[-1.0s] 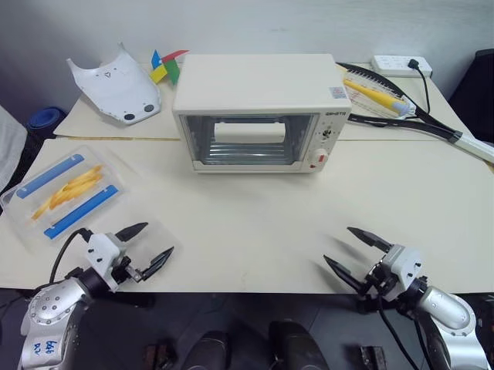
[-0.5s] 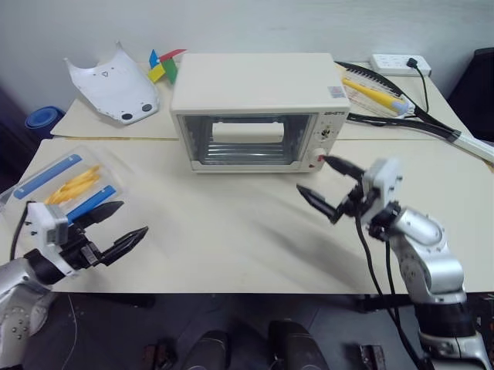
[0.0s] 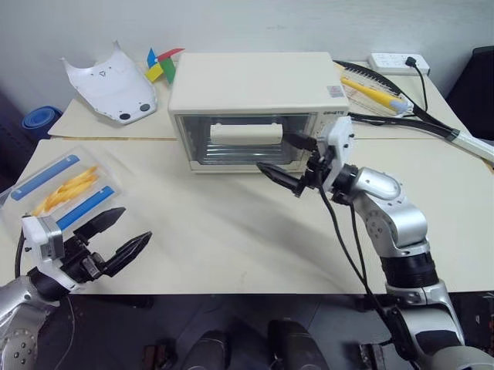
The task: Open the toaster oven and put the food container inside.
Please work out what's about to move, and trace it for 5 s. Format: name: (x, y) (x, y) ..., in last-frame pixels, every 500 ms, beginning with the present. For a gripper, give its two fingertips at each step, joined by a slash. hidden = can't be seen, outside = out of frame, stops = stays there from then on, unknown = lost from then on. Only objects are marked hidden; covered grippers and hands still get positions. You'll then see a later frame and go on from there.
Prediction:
glass toaster oven door: (247, 142) (245, 161) (245, 169) (246, 184) (249, 200) (241, 200) (252, 201) (246, 201) stops
clear food container with blue clips: (64, 194) (64, 194) (64, 194) (66, 193) (69, 191) (58, 197) (72, 190) (63, 195) (86, 195) (149, 192) (211, 188)
left gripper: (126, 208)/(152, 232) (145, 184)/(164, 197) (161, 151)/(168, 155) (195, 163)/(198, 166) (205, 196)/(207, 198) (101, 221)/(127, 227) outside (32, 217)/(34, 220) (51, 212)/(52, 215) (106, 197)/(107, 200) (162, 183)/(163, 186)
right gripper: (281, 135)/(256, 163) (272, 165)/(255, 202) (269, 178)/(255, 219) (291, 193)/(276, 230) (340, 207)/(320, 240) (313, 177)/(296, 213) (282, 180)/(268, 224) (283, 176)/(267, 218) (289, 176)/(272, 217) (301, 182)/(283, 220) (314, 187)/(295, 224)

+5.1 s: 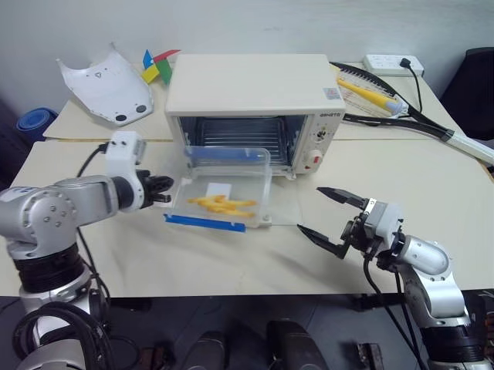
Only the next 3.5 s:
glass toaster oven door: (243, 201) (245, 201) (248, 201) (247, 201) (244, 200) (244, 200) (244, 200) (239, 169)
clear food container with blue clips: (224, 187) (237, 184) (244, 183) (245, 170) (243, 148) (244, 141) (242, 141) (238, 138)
left gripper: (173, 180)/(174, 183) (180, 195)/(181, 198) (178, 218)/(179, 221) (199, 210)/(200, 213) (210, 180)/(212, 183) (198, 173)/(201, 181) (147, 201)/(154, 236) (123, 188)/(142, 217)
right gripper: (316, 188)/(297, 224) (305, 210)/(291, 234) (284, 236)/(280, 245) (265, 216)/(264, 218) (264, 180)/(263, 182) (270, 182)/(268, 184) (318, 209)/(316, 212) (293, 169)/(291, 172)

